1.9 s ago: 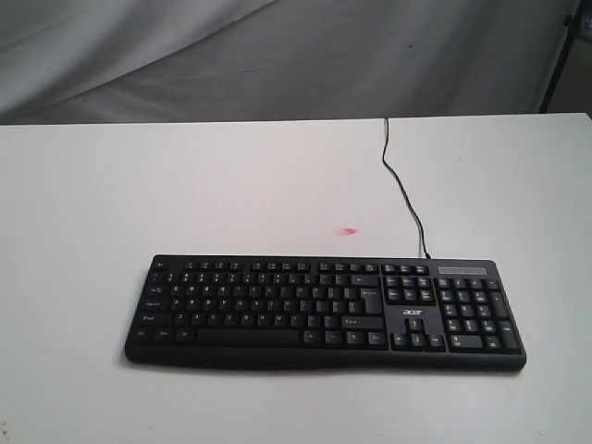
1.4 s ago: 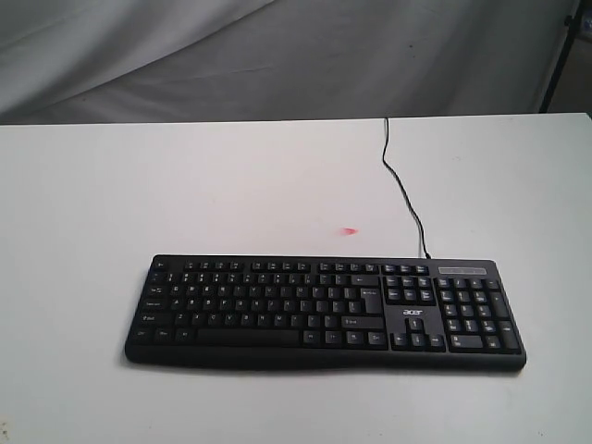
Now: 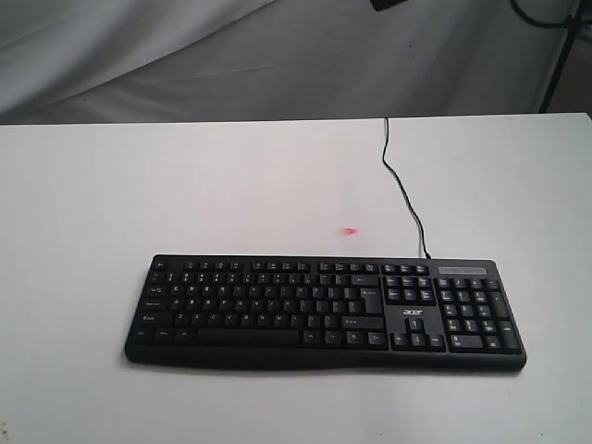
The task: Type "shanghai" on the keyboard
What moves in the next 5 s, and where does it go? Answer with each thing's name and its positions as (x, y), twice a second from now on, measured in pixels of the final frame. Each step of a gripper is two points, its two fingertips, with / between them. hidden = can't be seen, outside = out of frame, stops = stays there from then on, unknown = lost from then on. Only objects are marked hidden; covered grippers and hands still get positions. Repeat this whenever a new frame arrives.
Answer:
black robot gripper: outside outside (200, 229)/(203, 232) (161, 259)/(164, 261) (151, 288)/(154, 291) (164, 282)/(167, 285) (168, 290)/(171, 293) (172, 299)/(175, 302) stops

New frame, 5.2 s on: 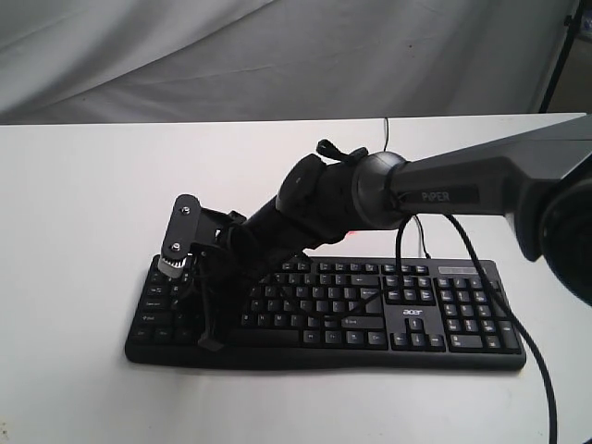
black robot gripper: (173, 302)/(176, 304) (172, 298)/(175, 300) (171, 285)/(173, 288) (175, 280)/(178, 283) (190, 277)/(192, 280) (219, 279)/(222, 282) (242, 282)/(245, 285) (242, 289)/(245, 292) (242, 299)/(245, 302) (242, 304)/(245, 307) (242, 304)/(245, 307)

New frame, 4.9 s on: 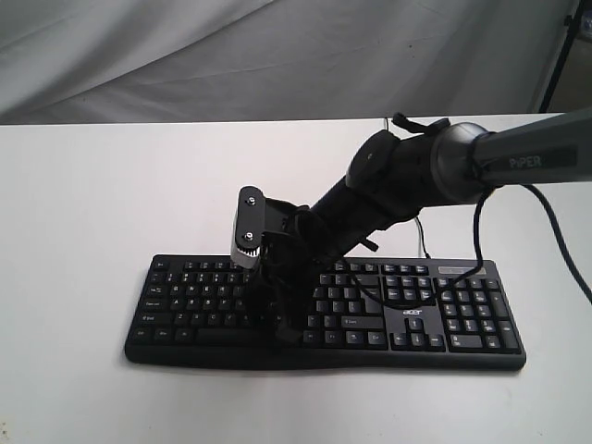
black robot gripper: (242, 303)/(245, 306) (242, 306)/(245, 309) (239, 294)/(241, 297) (218, 292)/(221, 295) (184, 290)/(186, 293) (161, 290)/(164, 293) (160, 294)/(163, 297) (160, 296)/(163, 299) (161, 296)/(164, 299) (161, 296)/(164, 299) (163, 302)/(166, 304)

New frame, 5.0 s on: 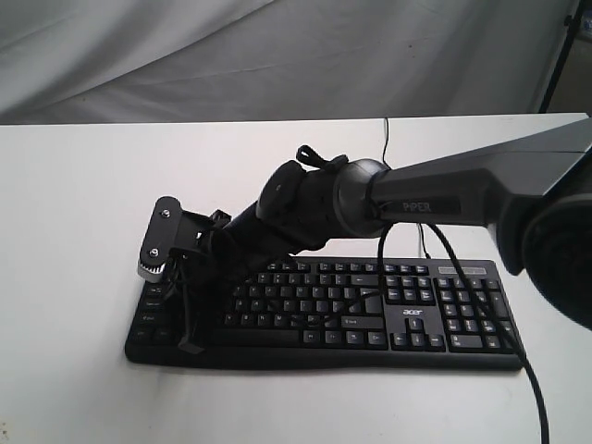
black robot gripper: (163, 302)/(166, 304) (159, 294)/(162, 297) (161, 284)/(164, 286) (174, 277)/(177, 280) (216, 288)/(219, 290) (235, 298)/(238, 301) (244, 299)/(247, 302) (246, 308)/(249, 311) (248, 313)/(251, 315) stops

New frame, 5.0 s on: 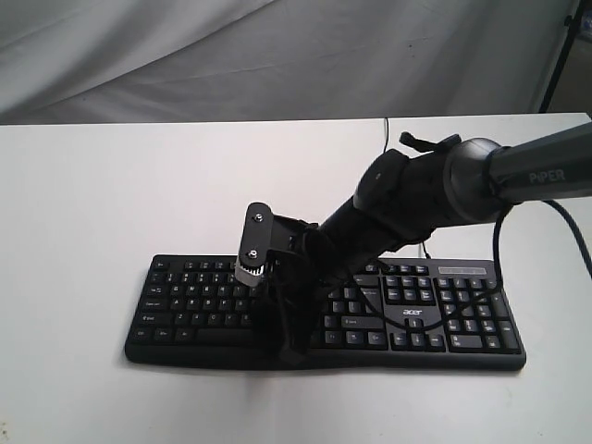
black robot gripper: (249, 316)/(252, 319) (240, 298)/(243, 301) (226, 283)/(229, 286) (211, 276)/(214, 279) (219, 285)/(222, 288) (222, 292)/(225, 295) (224, 297)/(227, 300) (225, 299)/(228, 302) (222, 295)/(225, 297) (215, 271)/(218, 274) (216, 272)/(218, 275)

